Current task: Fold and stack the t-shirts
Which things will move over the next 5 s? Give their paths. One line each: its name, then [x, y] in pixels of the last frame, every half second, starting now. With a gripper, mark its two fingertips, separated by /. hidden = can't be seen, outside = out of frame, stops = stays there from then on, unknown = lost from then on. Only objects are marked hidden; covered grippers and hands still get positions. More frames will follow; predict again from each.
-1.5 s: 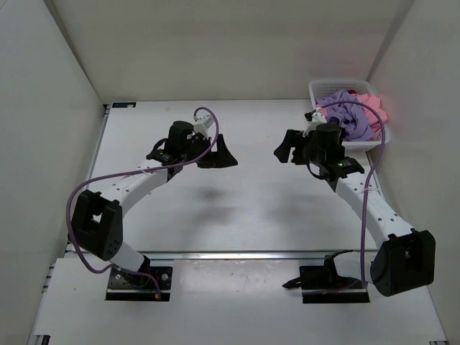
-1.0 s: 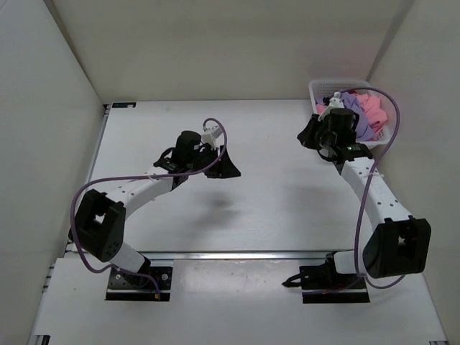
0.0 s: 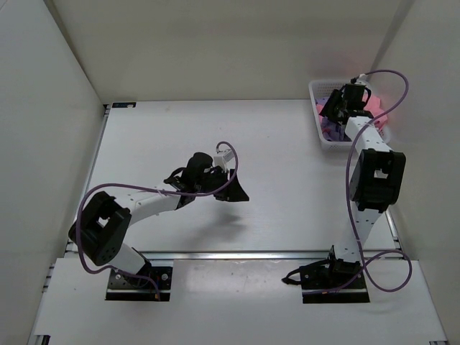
purple t-shirt: [345, 117] [329, 129] [312, 140] [296, 152] [240, 152] [247, 129] [256, 152] [259, 159] [257, 160] [229, 147] [238, 153]
robot's left gripper: [241, 196]/[249, 198] [237, 191]/[245, 193] [229, 178]/[238, 179] [195, 152]/[203, 148] [190, 152]/[198, 147] [184, 136]/[194, 131] [207, 179]/[219, 174] [224, 146]/[230, 143] [215, 149]/[215, 149] [171, 109]/[171, 109] [175, 122]/[175, 122]
robot's right gripper: [324, 112]/[334, 117] [332, 115]/[332, 115] [381, 11]/[381, 11] [326, 14]/[326, 14] [250, 59]/[250, 59] [284, 94]/[284, 94] [281, 129]/[281, 129] [289, 143]/[289, 143] [292, 142]/[292, 142] [290, 118]/[290, 118] [295, 130]/[295, 130]

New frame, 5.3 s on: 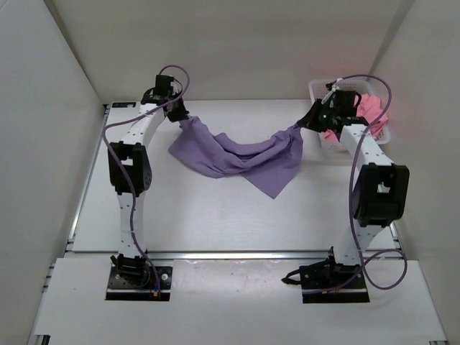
purple t-shirt: [241, 154] [220, 142] [225, 161] [232, 170] [236, 165] stops
robot's left gripper: [187, 116]/[187, 116] [157, 83]/[157, 83] [152, 81]/[152, 81] [182, 119]/[186, 118] [145, 147]/[148, 144] [166, 173]/[170, 170] [163, 160]/[163, 160] [160, 171]/[160, 171] [164, 167]/[166, 165] [165, 165]/[169, 162] [165, 167]/[165, 167]
robot's right gripper: [298, 123]/[298, 123] [289, 130]/[289, 130] [304, 119]/[304, 119] [291, 122]/[291, 122] [290, 130]/[291, 130] [284, 160]/[284, 160] [283, 160]/[283, 160] [283, 160]/[283, 160] [283, 160]/[283, 160] [280, 161]/[280, 161] [275, 164]/[275, 164]

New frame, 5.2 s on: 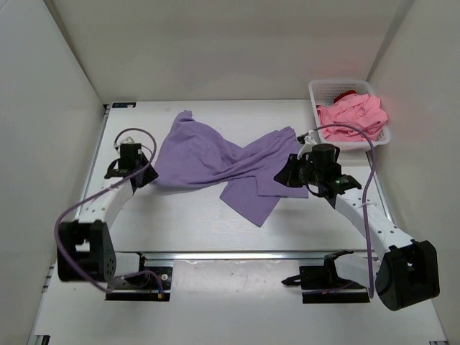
purple t-shirt: [232, 166] [231, 166] [231, 167] [231, 167] [231, 167] [232, 166] [236, 154] [240, 122] [233, 161] [227, 161] [232, 79]
robot's left gripper: [148, 179]/[155, 175] [143, 204]/[154, 195] [146, 197]/[160, 181] [155, 193]/[158, 188] [156, 188]/[156, 188] [157, 182]/[157, 182] [153, 116]/[153, 116] [103, 45]/[103, 45] [136, 98]/[136, 98] [146, 100]/[146, 100] [105, 43]/[105, 43]
robot's right gripper: [274, 178]/[274, 178] [295, 189]/[299, 191] [296, 201]/[303, 205] [297, 198]/[304, 203] [306, 195]/[311, 200] [304, 194]/[304, 194] [318, 134]/[318, 134] [335, 61]/[335, 61] [340, 39]/[340, 39] [289, 80]/[289, 80] outside

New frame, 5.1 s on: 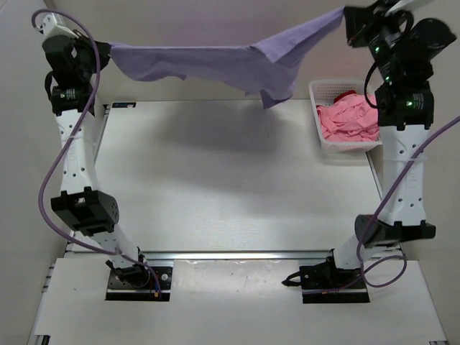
purple t-shirt: [234, 63] [220, 128] [224, 159] [229, 164] [227, 158] [227, 150] [227, 147] stops
robot's left gripper: [107, 46]/[107, 46] [136, 164]/[136, 164] [142, 181]/[142, 181] [144, 180]/[144, 180] [144, 175]/[144, 175] [143, 167]/[143, 167] [143, 166]/[143, 166] [136, 158]/[143, 150] [141, 182]/[145, 176] [147, 184]/[149, 182] [148, 179]/[149, 177]
robot's right gripper: [344, 10]/[344, 10] [306, 182]/[306, 182] [306, 205]/[306, 205] [297, 235]/[297, 235] [309, 185]/[309, 185] [306, 150]/[306, 150] [298, 136]/[298, 136] [295, 132]/[300, 133] [301, 165]/[303, 166] [298, 165]/[301, 167] [295, 165]/[299, 167]

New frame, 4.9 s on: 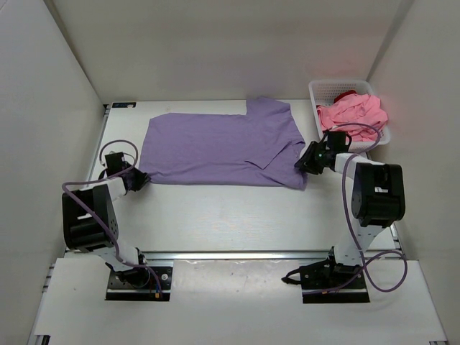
purple t-shirt: [227, 147] [227, 147] [227, 147] [227, 147] [227, 147] [227, 147] [227, 147] [230, 150] [236, 156] stops
robot's left gripper: [148, 179]/[149, 177] [148, 178]/[149, 176] [147, 176]/[149, 174] [148, 176]/[149, 174] [148, 176]/[149, 174] [148, 177]/[149, 175] [148, 177]/[149, 175] [141, 187]/[143, 185] [139, 194]/[141, 191] [145, 183]/[149, 176] [146, 179]/[146, 179]
robot's right gripper: [296, 165]/[299, 167] [296, 164]/[296, 164] [298, 164]/[302, 166] [300, 169]/[303, 171] [301, 164]/[301, 164] [306, 165]/[309, 167] [303, 181]/[308, 185] [306, 190]/[306, 190] [309, 211]/[309, 211] stops

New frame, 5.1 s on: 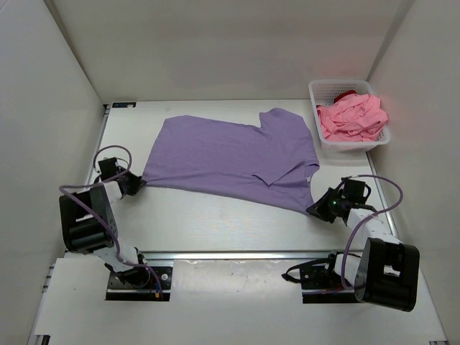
purple t-shirt: [238, 158] [230, 169] [229, 170] [229, 170] [229, 170] [229, 170] [229, 170] [229, 176] [228, 183] stops
robot's left gripper: [144, 182]/[144, 182] [128, 214]/[141, 197] [193, 176]/[199, 174] [210, 198]/[215, 197] [215, 197]/[220, 197] [215, 198]/[220, 198] [223, 198]/[227, 198] [218, 207]/[221, 207] [204, 203]/[211, 201] [153, 149]/[159, 143] [143, 151]/[149, 147]
robot's right gripper: [307, 210]/[307, 210] [305, 210]/[312, 216] [277, 192]/[278, 192] [264, 191]/[269, 192] [262, 192]/[264, 192] [256, 170]/[256, 170] [255, 184]/[255, 184] [253, 204]/[253, 204] [259, 215]/[262, 215] [260, 185]/[260, 185] [258, 191]/[258, 191]

